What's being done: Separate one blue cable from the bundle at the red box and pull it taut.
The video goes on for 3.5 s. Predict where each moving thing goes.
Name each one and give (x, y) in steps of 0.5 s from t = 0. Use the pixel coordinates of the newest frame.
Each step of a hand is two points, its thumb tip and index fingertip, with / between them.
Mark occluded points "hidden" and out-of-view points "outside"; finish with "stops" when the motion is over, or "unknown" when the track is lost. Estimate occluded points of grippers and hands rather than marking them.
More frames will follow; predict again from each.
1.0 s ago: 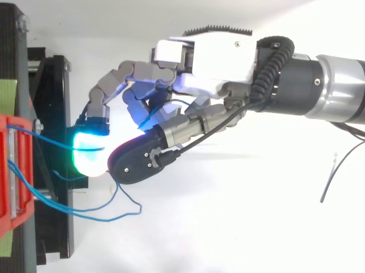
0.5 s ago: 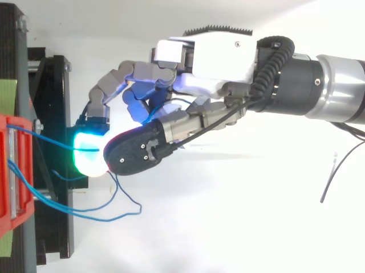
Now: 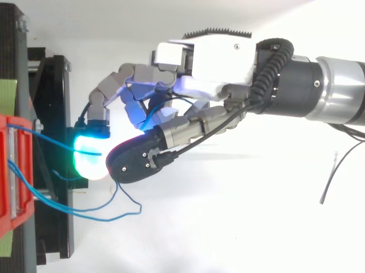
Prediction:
blue cable: (99, 154) (108, 161) (121, 160) (127, 157) stops
five-fingered robot hand: (110, 167)/(92, 173) (122, 176)/(102, 181) (146, 176)/(126, 181) (160, 175)/(139, 178) stops

